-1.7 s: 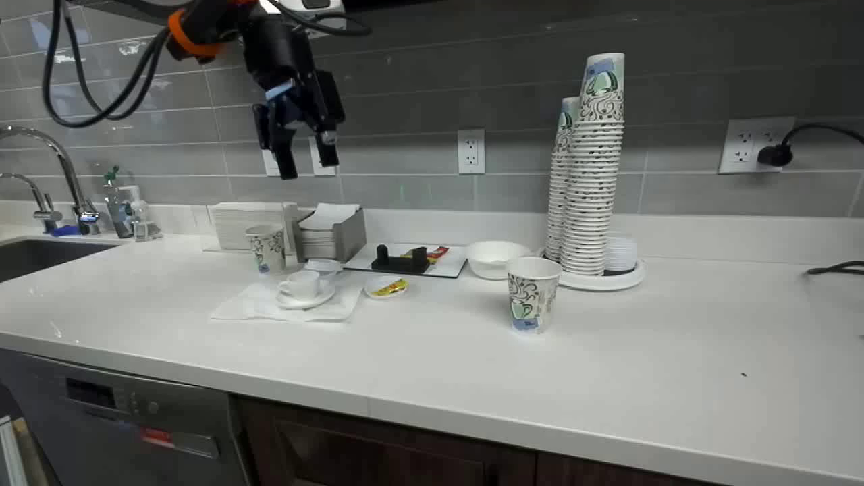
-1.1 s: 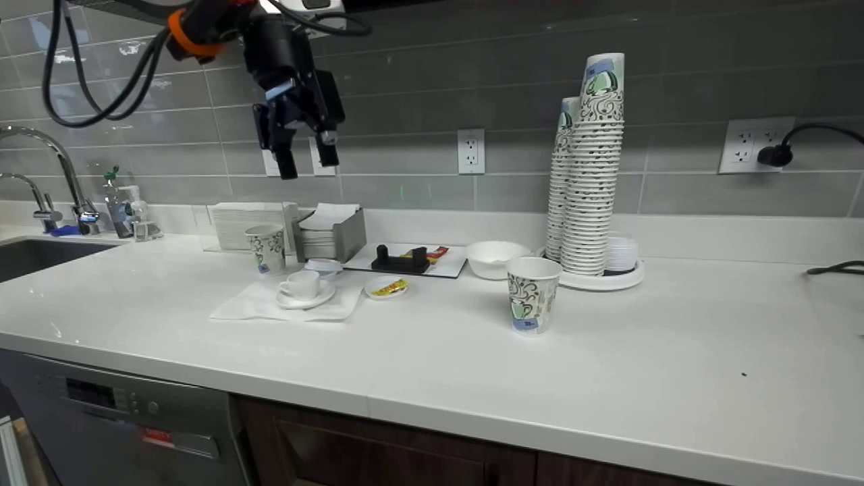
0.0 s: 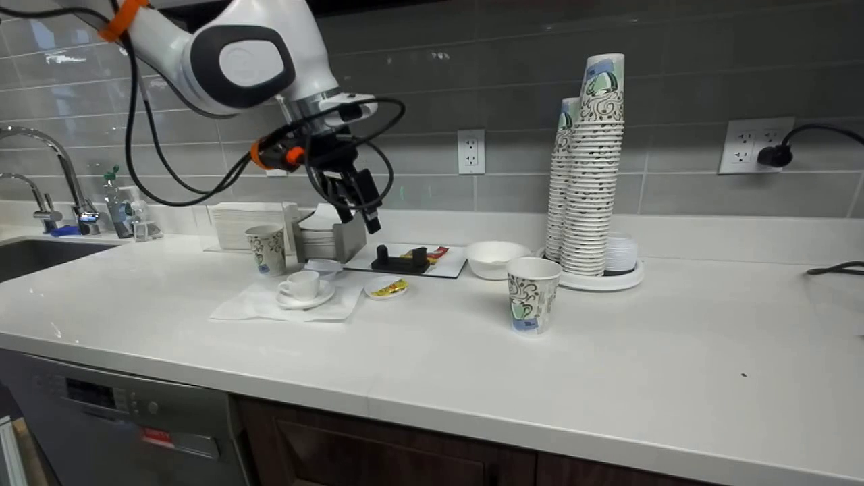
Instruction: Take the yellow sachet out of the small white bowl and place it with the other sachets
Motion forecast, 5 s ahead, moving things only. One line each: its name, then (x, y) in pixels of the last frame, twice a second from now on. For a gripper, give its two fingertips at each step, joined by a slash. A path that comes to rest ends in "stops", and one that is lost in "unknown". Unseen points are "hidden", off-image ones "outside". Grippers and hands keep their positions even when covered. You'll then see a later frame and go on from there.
gripper: (375, 232)/(350, 223) (384, 267)/(365, 252) (379, 278)/(362, 261) (384, 281)/(367, 265) (398, 289)/(383, 273) (397, 289)/(386, 276) (395, 288)/(384, 277) (394, 292)/(385, 282) (395, 294)/(386, 286) (394, 289)/(389, 284) (396, 280)/(391, 275)

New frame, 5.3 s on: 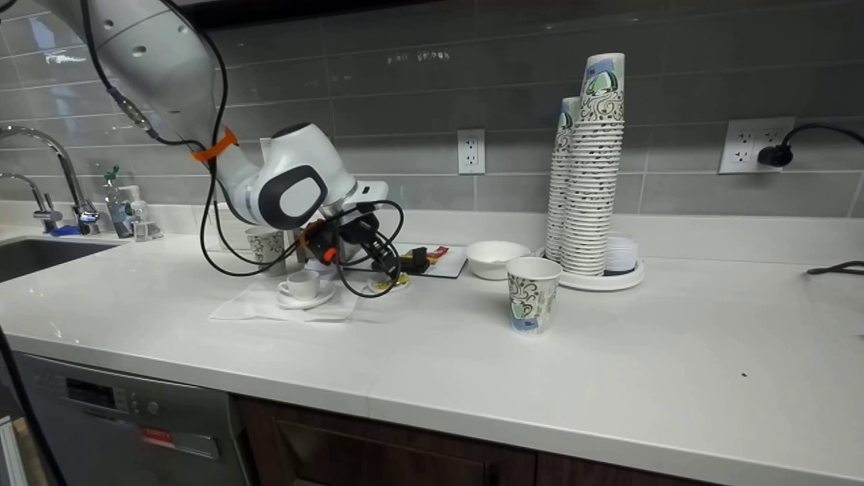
yellow sachet: (390, 283) (391, 283) (391, 282) (393, 281) (395, 278) (398, 269) (400, 252) (403, 230) (400, 221) (395, 224) (390, 233)
gripper: (395, 276)/(391, 273) (399, 280)/(392, 275) (396, 288)/(385, 279) (394, 288)/(386, 281) (392, 285)/(390, 283) (396, 274)/(396, 274) (395, 256)/(395, 256) (394, 235)/(394, 234) (406, 226)/(406, 226) (391, 232)/(391, 232) (385, 233)/(378, 229)

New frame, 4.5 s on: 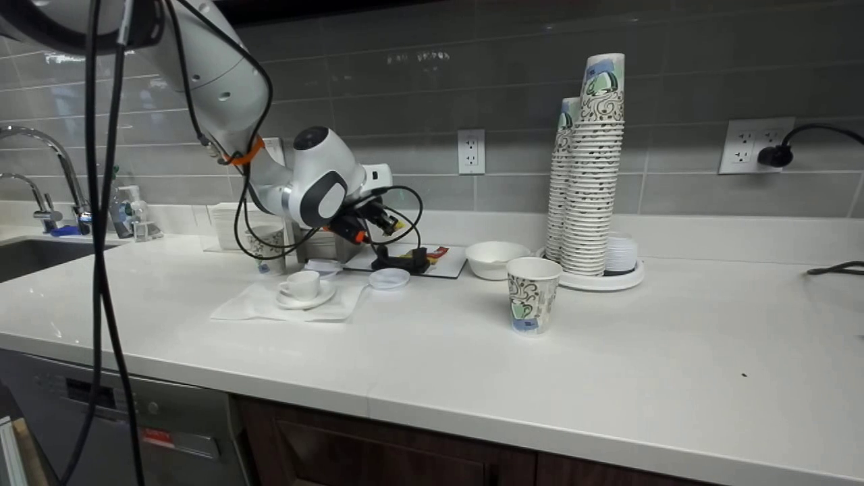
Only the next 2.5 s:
yellow sachet: (394, 224) (390, 233) (386, 243) (382, 251) stops
gripper: (390, 233)/(390, 232) (385, 232)/(377, 228) (386, 221)/(365, 210) (384, 222)/(358, 210) (370, 221)/(345, 213) (357, 206)/(333, 199)

